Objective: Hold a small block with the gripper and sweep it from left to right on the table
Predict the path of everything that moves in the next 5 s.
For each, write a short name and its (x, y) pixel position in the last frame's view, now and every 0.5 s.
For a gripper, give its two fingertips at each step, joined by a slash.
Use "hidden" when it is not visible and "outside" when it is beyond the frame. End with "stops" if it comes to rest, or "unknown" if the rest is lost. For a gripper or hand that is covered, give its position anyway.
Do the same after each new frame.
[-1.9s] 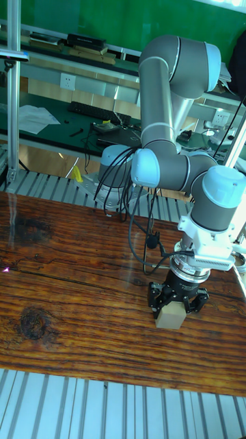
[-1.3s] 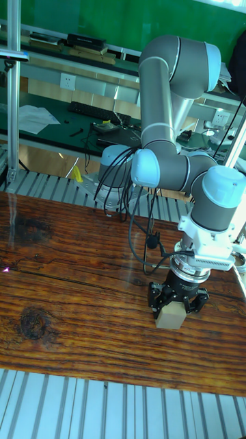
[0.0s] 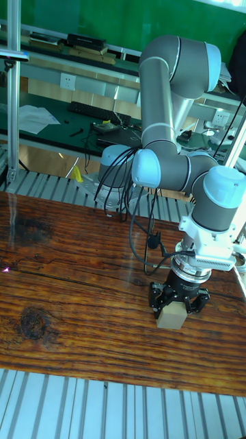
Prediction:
small wooden block: (171, 315) (172, 315) (172, 315) (173, 315) (173, 315) (173, 315) (173, 315) (174, 315) (175, 315) (177, 315) (180, 315)
black two-finger gripper: (157, 319)/(181, 321) (157, 319)/(182, 321) (157, 319)/(182, 321) (158, 319)/(183, 321) (158, 319)/(183, 321) (159, 319)/(183, 321) (159, 319)/(183, 321) (159, 319)/(184, 321) (160, 319)/(184, 321) (162, 319)/(187, 321) (165, 319)/(190, 322)

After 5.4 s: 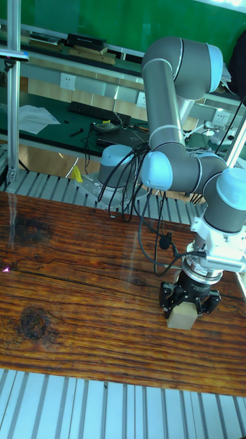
small wooden block: (182, 316) (185, 316) (188, 316) (190, 317) (192, 318) (193, 318) (198, 318) (201, 318) (203, 318) (210, 319) (221, 319)
black two-finger gripper: (167, 319)/(192, 322) (170, 318)/(195, 322) (173, 318)/(198, 322) (175, 319)/(200, 324) (176, 320)/(201, 325) (178, 319)/(203, 324) (183, 319)/(208, 324) (185, 319)/(210, 325) (188, 320)/(213, 325) (194, 320)/(220, 325) (205, 320)/(230, 325)

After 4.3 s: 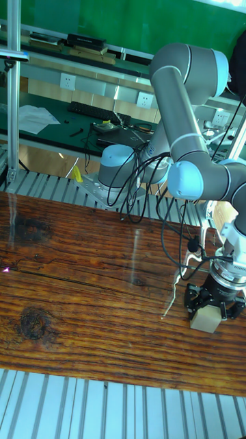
small wooden block: (206, 319) (216, 319) (227, 319) (227, 317) (220, 318) (208, 321) (199, 318) (187, 315) (180, 313) (179, 313) (178, 312)
black two-finger gripper: (190, 320)/(215, 325) (201, 320)/(226, 325) (211, 320)/(237, 326) (212, 318)/(237, 324) (204, 319)/(229, 324) (192, 322)/(218, 327) (183, 321)/(209, 325) (171, 318)/(197, 322) (164, 316)/(190, 320) (163, 316)/(188, 320) (162, 315)/(187, 319)

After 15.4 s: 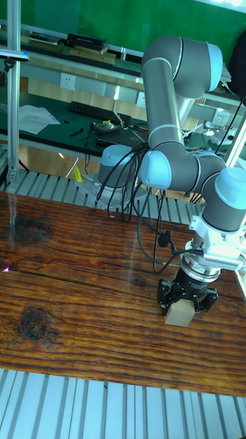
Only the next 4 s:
small wooden block: (180, 312) (182, 313) (184, 314) (186, 313) (187, 313) (185, 314) (183, 315) stops
black two-finger gripper: (165, 315)/(189, 319) (167, 315)/(192, 320) (169, 315)/(194, 320) (171, 315)/(196, 320) (172, 315)/(197, 320) (168, 316)/(197, 320) (163, 318)/(196, 319) (167, 319)/(198, 319) (177, 320)/(200, 320)

